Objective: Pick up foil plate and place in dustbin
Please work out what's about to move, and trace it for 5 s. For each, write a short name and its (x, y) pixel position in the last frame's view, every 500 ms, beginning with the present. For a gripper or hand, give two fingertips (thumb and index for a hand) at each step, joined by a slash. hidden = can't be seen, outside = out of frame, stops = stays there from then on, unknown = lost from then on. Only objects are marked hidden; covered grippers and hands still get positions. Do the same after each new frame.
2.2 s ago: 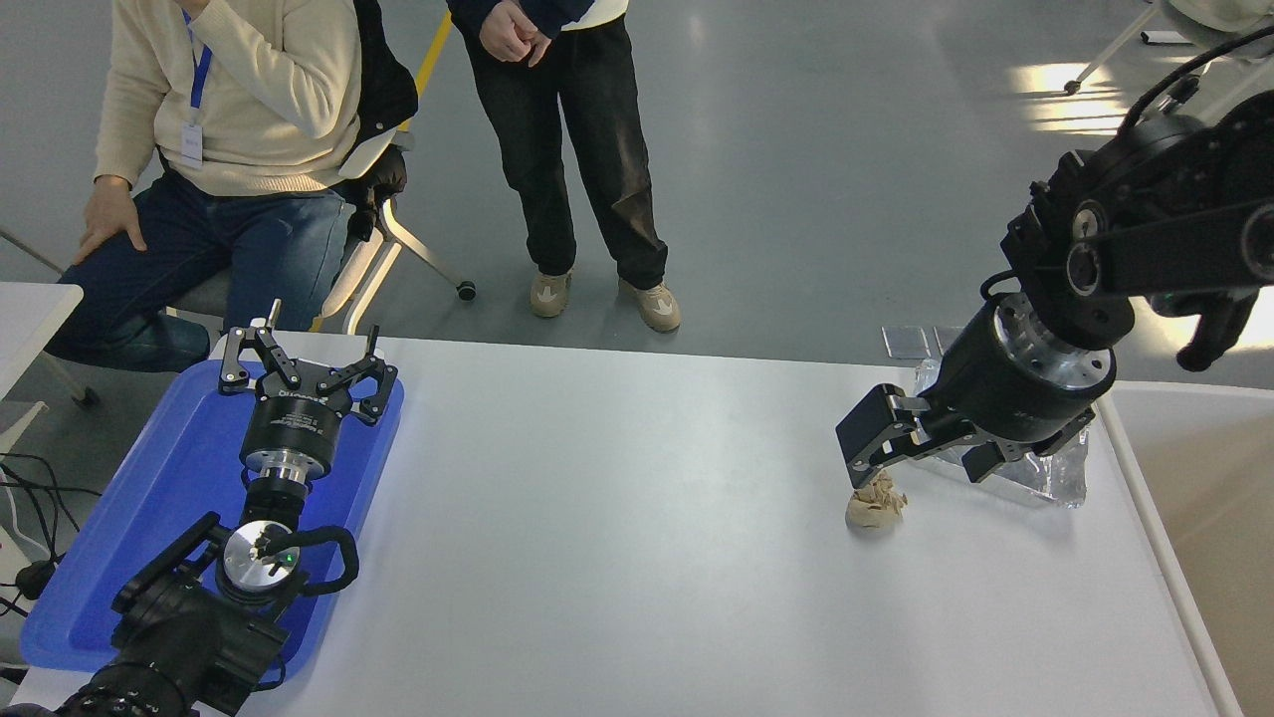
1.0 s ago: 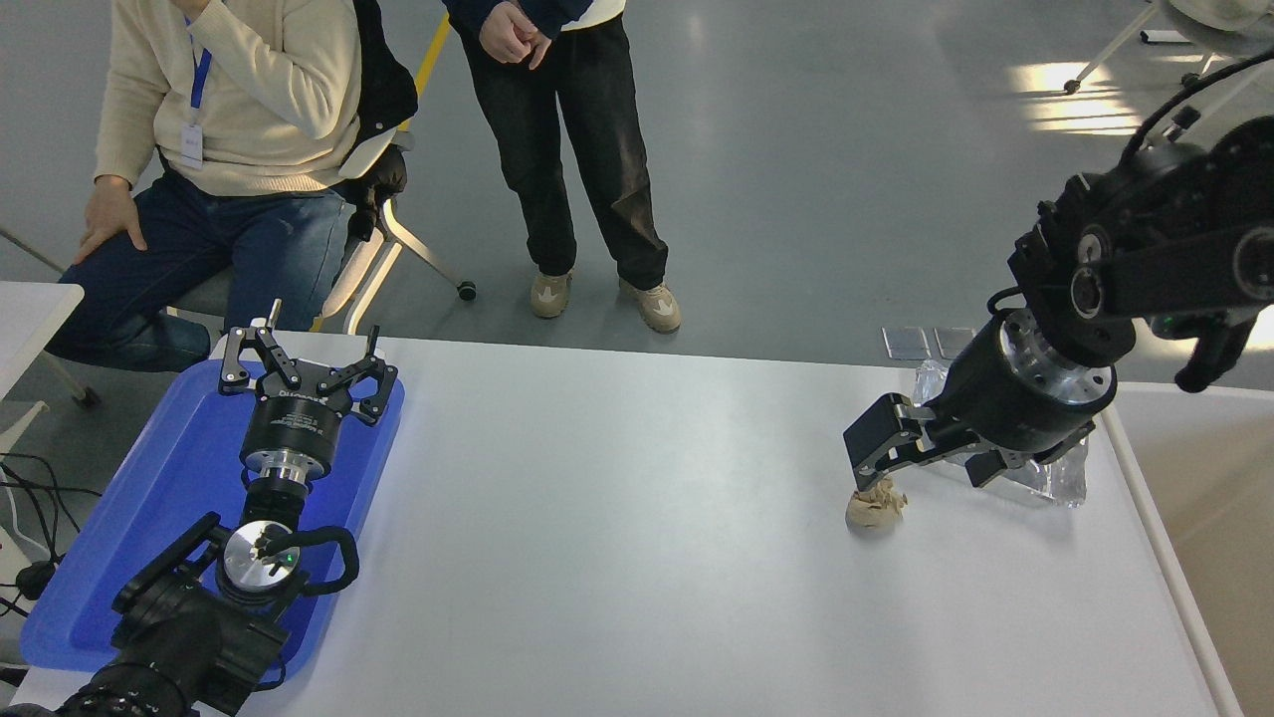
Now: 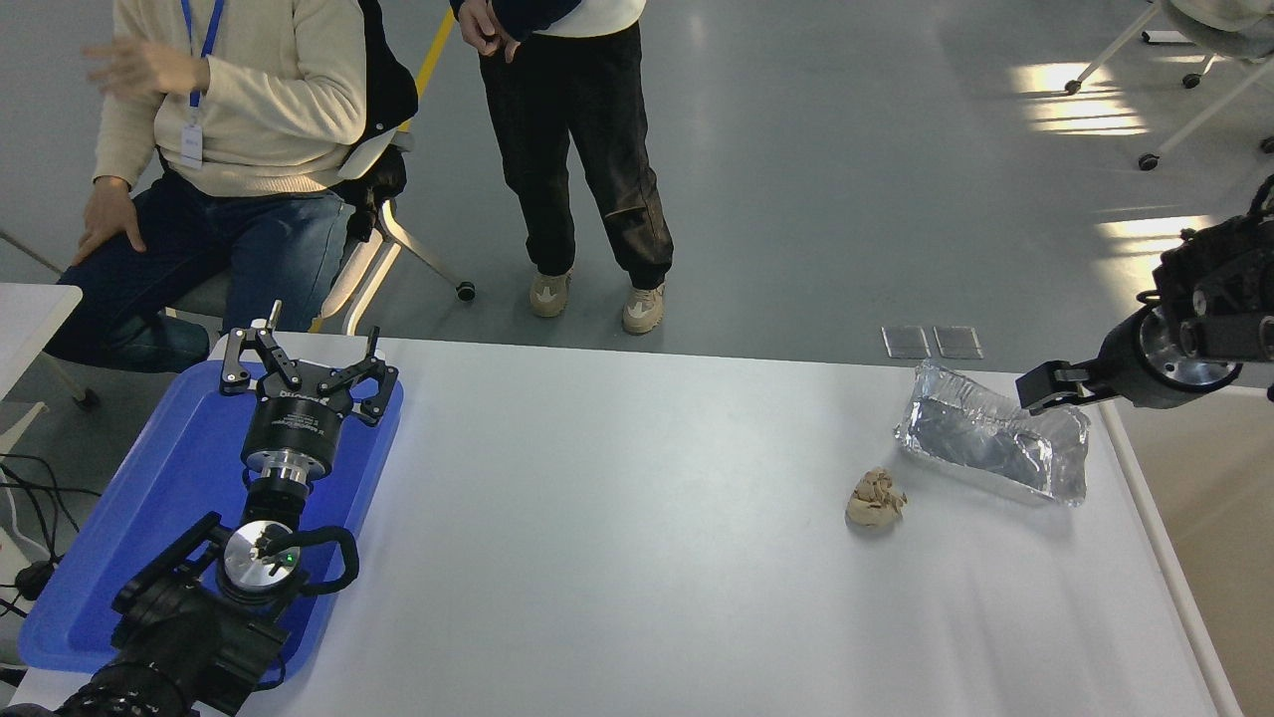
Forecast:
aluminium foil tray: (991, 434) (991, 434) (991, 434) (991, 434) (991, 434) (990, 432) (987, 430) (974, 417) (959, 386) (941, 360) (932, 341)
seated person's right hand: (115, 38)/(84, 52) (236, 249)/(225, 286) stops
standing person's left hand: (492, 30)/(490, 48) (525, 28)/(529, 44) (522, 30)/(522, 48) (512, 31)/(513, 51) (541, 30)/(537, 50) (548, 31)/(542, 51) (545, 32)/(539, 52) (543, 32)/(538, 52) (542, 31)/(536, 51) (534, 29)/(528, 48) (503, 28)/(500, 48)
standing person's right hand: (506, 40)/(508, 62) (541, 38)/(545, 58) (538, 40)/(540, 62) (528, 38)/(526, 62) (547, 38)/(542, 62) (552, 38)/(546, 61) (550, 38)/(544, 60) (547, 38)/(543, 60) (547, 37)/(542, 59) (540, 36)/(534, 58) (515, 36)/(511, 56)
robot's right gripper: (1042, 401)/(1139, 394) (1070, 424)/(1163, 428) (1060, 426)/(1145, 444) (1050, 440)/(1124, 463) (1059, 453)/(1106, 469) (1061, 463)/(1093, 473) (1074, 469)/(1074, 469) (1061, 455)/(1061, 455) (1061, 397)/(1061, 397) (1042, 355)/(1042, 355) (1042, 319)/(1042, 319)

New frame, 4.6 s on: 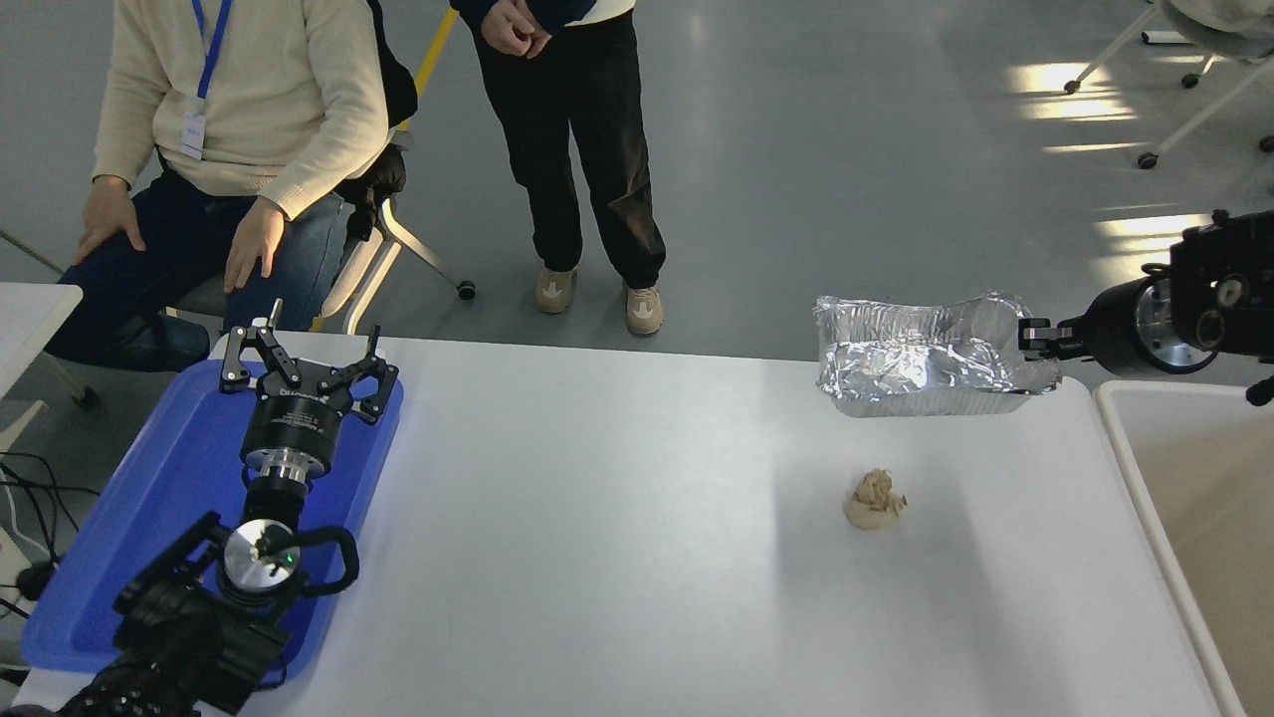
aluminium foil tray: (936, 358) (932, 337) (1021, 321) (1126, 312) (1264, 333) (1265, 385) (1262, 450) (1258, 507) hidden hidden hidden
standing person's left hand: (532, 28)/(526, 48) (496, 28)/(494, 48) (504, 29)/(504, 49) (517, 30)/(516, 49) (544, 28)/(538, 48) (547, 30)/(541, 50) (545, 30)/(539, 50) (545, 30)/(539, 50) (547, 30)/(541, 50) (539, 29)/(533, 49) (529, 29)/(523, 49)
standing person's right hand: (538, 36)/(532, 58) (510, 36)/(506, 56) (519, 37)/(514, 57) (532, 37)/(526, 57) (550, 36)/(544, 56) (551, 36)/(545, 56) (549, 36)/(543, 56) (549, 36)/(543, 56) (551, 36)/(545, 56) (545, 36)/(539, 56) (537, 36)/(531, 57)
robot's right gripper: (1039, 350)/(1039, 350) (1046, 313)/(1046, 313) (1089, 291)/(1089, 291) outside outside outside outside outside outside outside (1141, 321)/(1232, 347)

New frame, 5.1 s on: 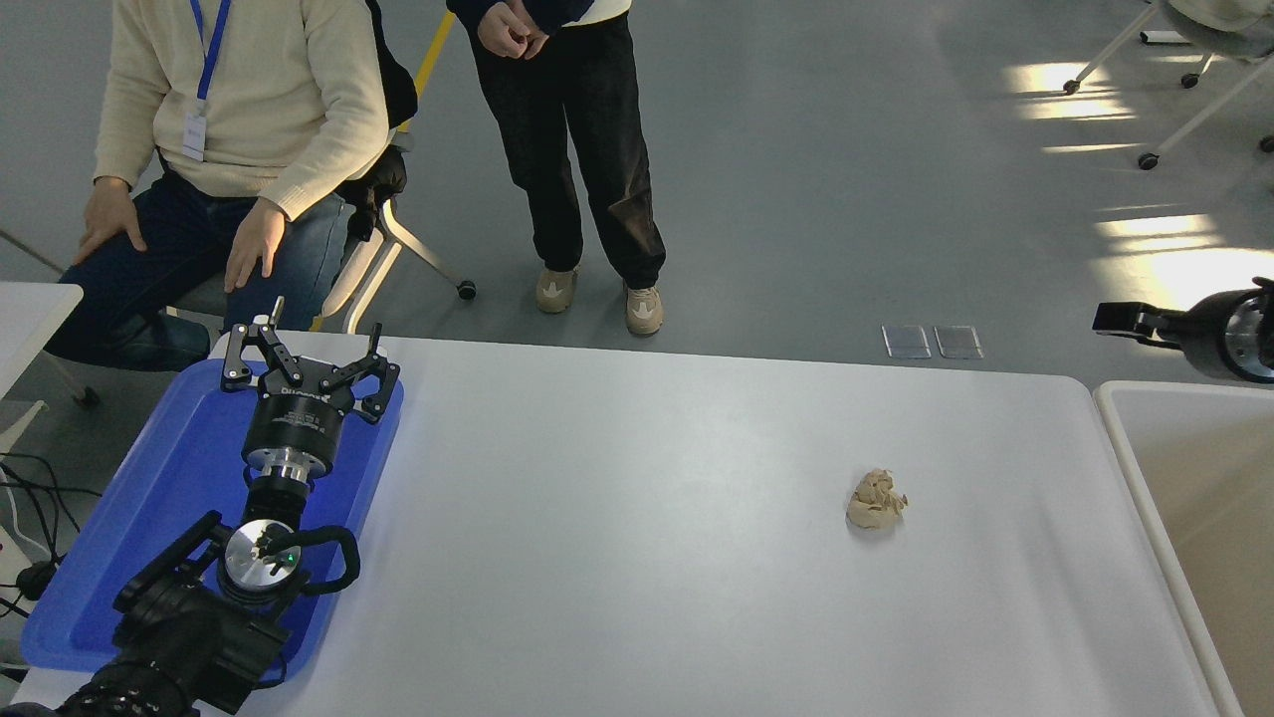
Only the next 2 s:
robot's right gripper: (1103, 326)/(1193, 347) (956, 368)/(1044, 366) (839, 410)/(930, 403) (745, 446)/(840, 449) (784, 461)/(879, 451)

